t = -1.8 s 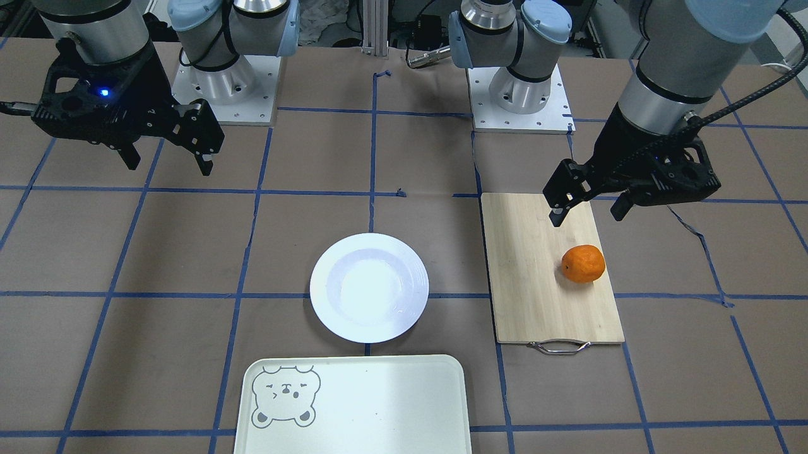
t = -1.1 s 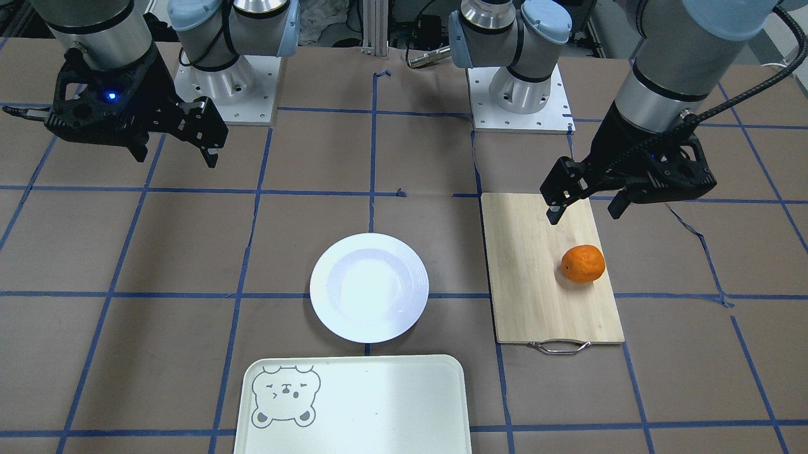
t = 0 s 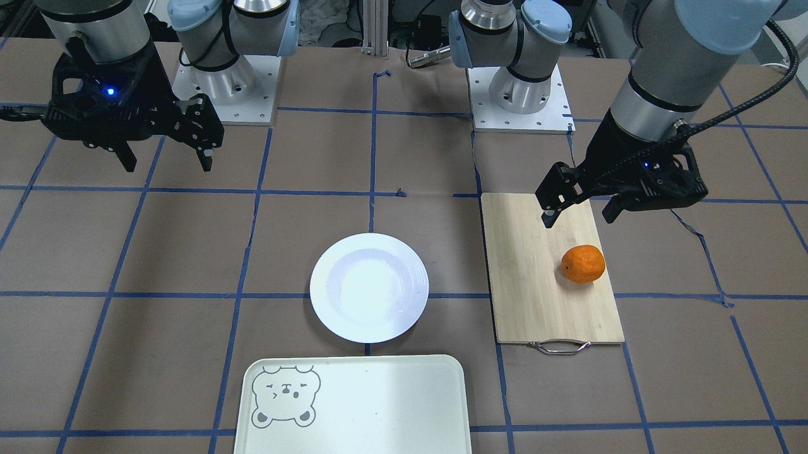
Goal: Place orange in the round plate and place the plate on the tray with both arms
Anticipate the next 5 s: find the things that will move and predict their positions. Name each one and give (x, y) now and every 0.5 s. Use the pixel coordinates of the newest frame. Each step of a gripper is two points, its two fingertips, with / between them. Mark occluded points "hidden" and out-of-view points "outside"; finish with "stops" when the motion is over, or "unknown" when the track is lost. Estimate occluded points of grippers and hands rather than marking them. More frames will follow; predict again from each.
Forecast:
robot's left gripper: (602, 218)/(548, 223) (603, 218)/(548, 223) (602, 218)/(547, 223) (601, 217)/(546, 222) (593, 198)/(537, 199) (603, 190)/(546, 187) (618, 191)/(561, 189) (641, 212)/(590, 212) (635, 238)/(589, 241) (626, 256)/(583, 262) (615, 262)/(574, 268)

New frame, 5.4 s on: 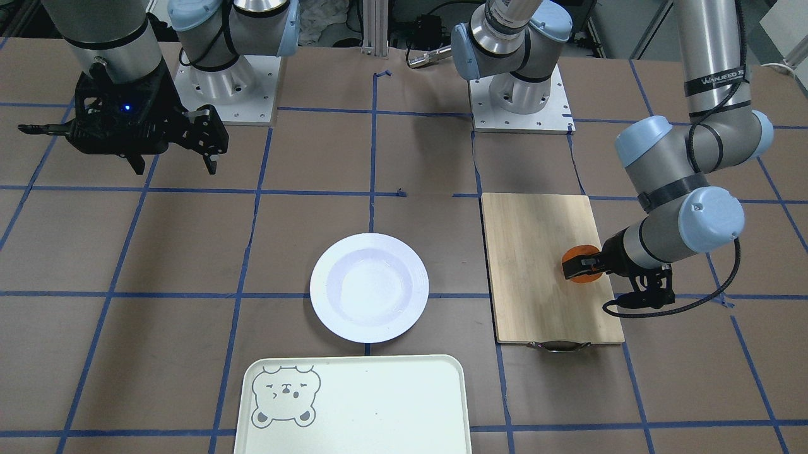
orange: (583, 264) (583, 272) (545, 284) (479, 294) (408, 300) (359, 296) (357, 277) (361, 274) (365, 272) stops
robot's left gripper: (604, 268)/(567, 273) (599, 274)/(570, 280) (577, 294)/(545, 303) (478, 298)/(448, 311) (408, 285)/(377, 297) (399, 282)/(357, 299) (459, 287)/(410, 299) (559, 252)/(507, 264) (590, 218)/(536, 230) (593, 207)/(537, 216) (591, 199)/(533, 205)
robot's right gripper: (212, 170)/(146, 170) (211, 171)/(145, 171) (210, 172)/(144, 172) (205, 184)/(136, 185) (202, 187)/(131, 188) (203, 189)/(133, 191) (221, 205)/(157, 209) (276, 242)/(224, 250) (324, 268)/(282, 273) (340, 271)/(301, 275) (346, 274)/(309, 276)

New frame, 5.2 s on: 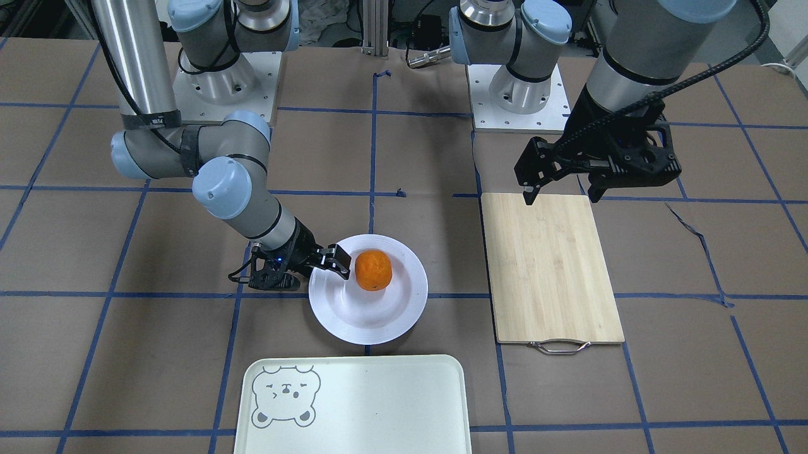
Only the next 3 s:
orange: (372, 270) (384, 282) (393, 300) (376, 385) (372, 417) (372, 425) (372, 429)
white round plate: (367, 289) (368, 296) (368, 307) (365, 366) (359, 395) (353, 412) (350, 420)
robot's right gripper: (347, 275)/(313, 275) (342, 278)/(325, 277) (337, 294)/(333, 294) (331, 343)/(327, 342) (315, 410)/(312, 409) (300, 426)/(272, 415) (222, 391)/(167, 381)

